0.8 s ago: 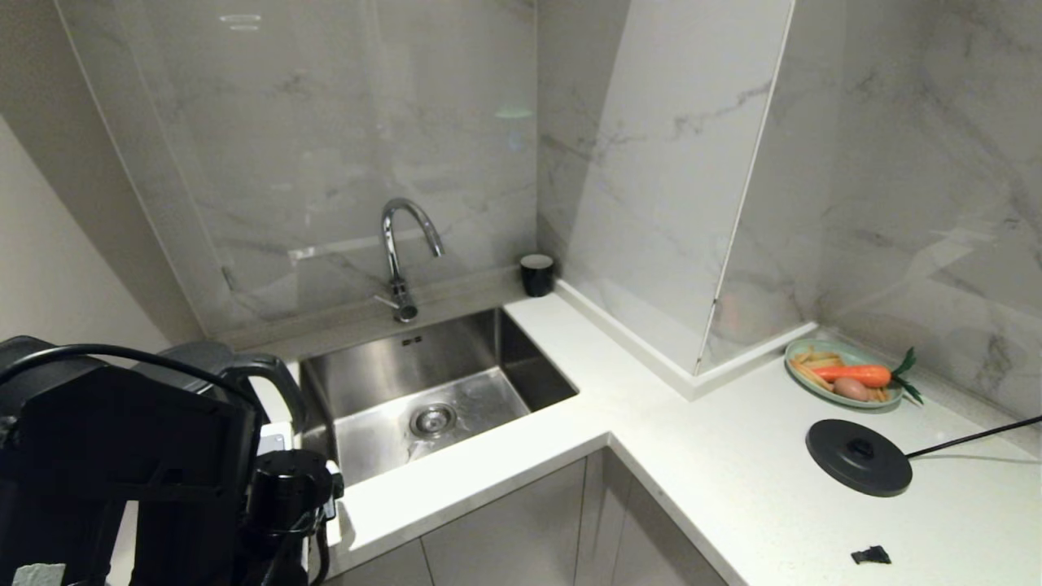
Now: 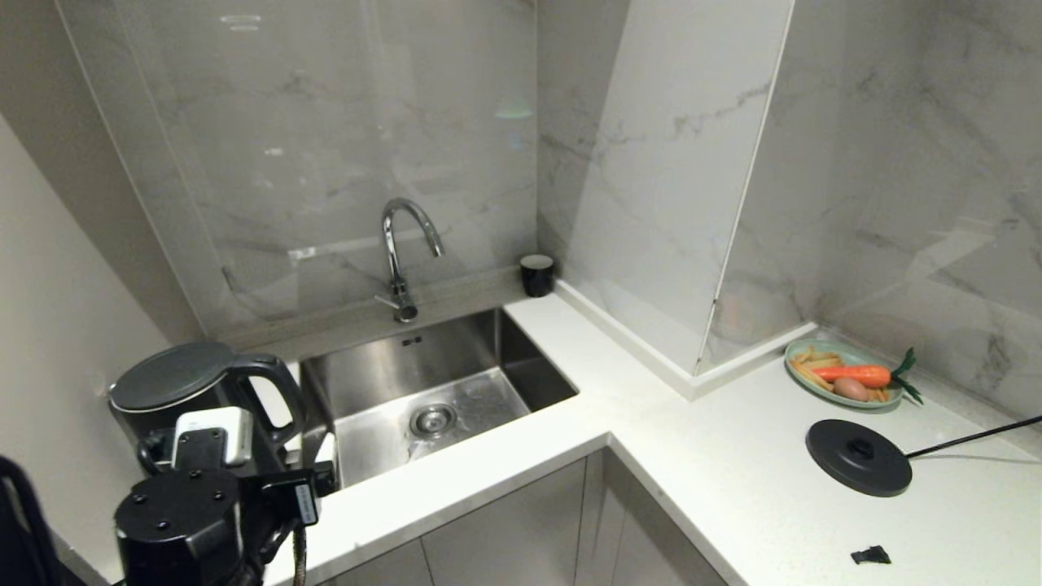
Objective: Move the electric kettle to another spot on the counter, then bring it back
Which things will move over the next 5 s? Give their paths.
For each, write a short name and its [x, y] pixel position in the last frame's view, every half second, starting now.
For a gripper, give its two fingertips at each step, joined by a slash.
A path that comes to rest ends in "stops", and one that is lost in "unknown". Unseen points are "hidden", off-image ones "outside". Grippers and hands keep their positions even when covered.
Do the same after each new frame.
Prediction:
robot's left gripper: [215, 459]/[322, 440] [50, 405]/[199, 375] outside outside outside outside outside outside outside stops

